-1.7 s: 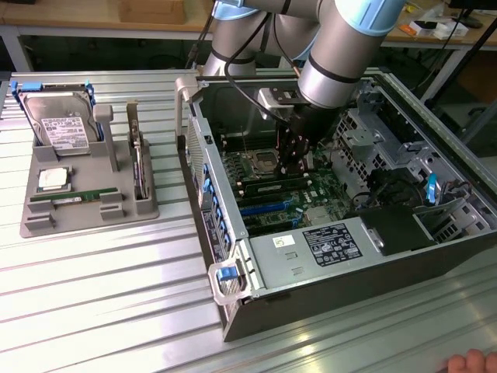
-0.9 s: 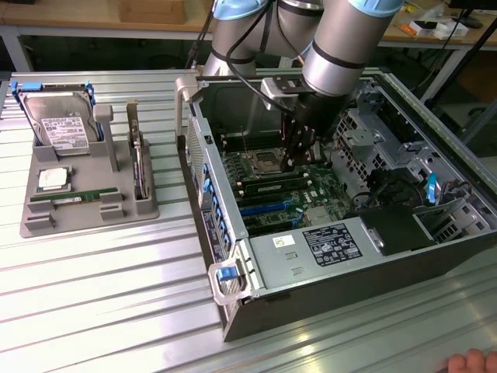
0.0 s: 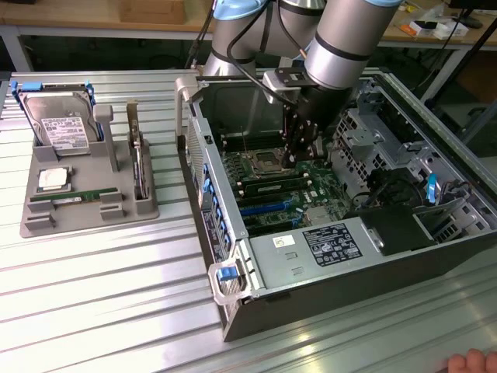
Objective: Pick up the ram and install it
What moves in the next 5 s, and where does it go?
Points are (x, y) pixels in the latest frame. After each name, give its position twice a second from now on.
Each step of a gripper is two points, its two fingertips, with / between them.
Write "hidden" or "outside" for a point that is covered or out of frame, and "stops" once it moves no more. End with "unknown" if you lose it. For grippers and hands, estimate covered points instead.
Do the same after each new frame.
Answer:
gripper: (287, 165)/(287, 165) (287, 164)/(287, 165) (287, 164)/(288, 164) (288, 164)/(288, 164) (288, 164)/(288, 164) (288, 163)/(288, 163) (288, 163)/(288, 163) (288, 163)/(288, 163) (288, 163)/(289, 163) (295, 162)/(295, 162) (307, 160)/(307, 161)

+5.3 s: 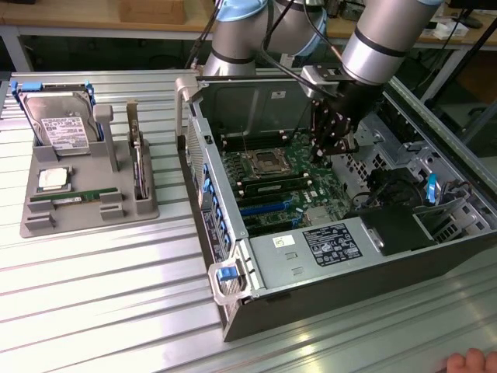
gripper: (313, 159)/(313, 160) (313, 160)/(313, 160) (311, 164)/(312, 164) (309, 169)/(309, 169) (307, 174)/(307, 174) (306, 176)/(306, 177) stops

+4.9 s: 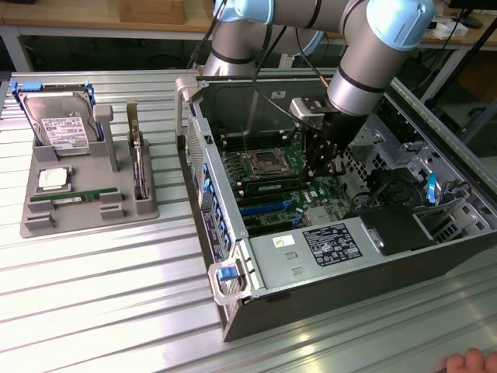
gripper: (304, 180)/(304, 180) (307, 174)/(307, 175) (306, 174)/(307, 175) (301, 175)/(301, 175) (291, 176)/(291, 176) (284, 177)/(284, 177) (277, 177)/(277, 178) (269, 178)/(269, 178) (266, 178)/(266, 179) (259, 179)/(259, 179) (259, 180)/(259, 180)

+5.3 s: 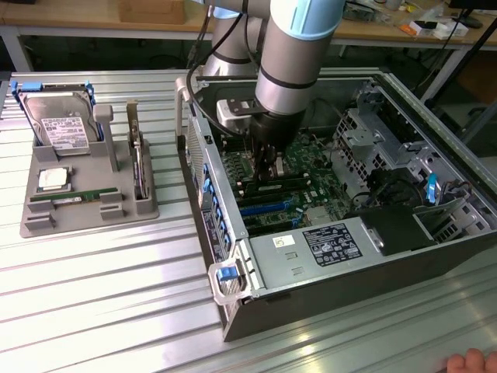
gripper: (258, 182)/(258, 182) (258, 183)/(258, 183) (257, 185)/(258, 185) (257, 186)/(257, 187) (257, 186)/(257, 187) (259, 181)/(259, 181) (261, 174)/(261, 174) (263, 167)/(263, 167) (264, 161)/(264, 162) (266, 156)/(266, 157) (268, 150)/(268, 150)

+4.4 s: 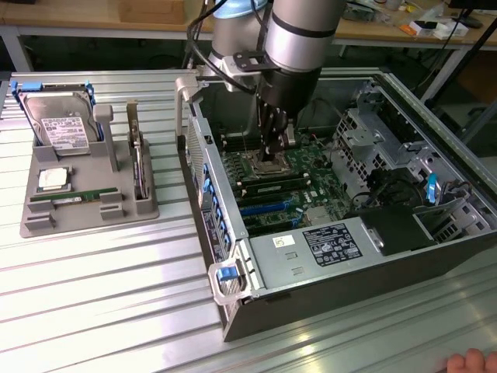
gripper: (266, 157)/(266, 158) (267, 151)/(268, 152) (270, 144)/(270, 145) (271, 140)/(271, 141) (271, 140)/(271, 140) (271, 140)/(271, 141) (272, 137)/(272, 137) stops

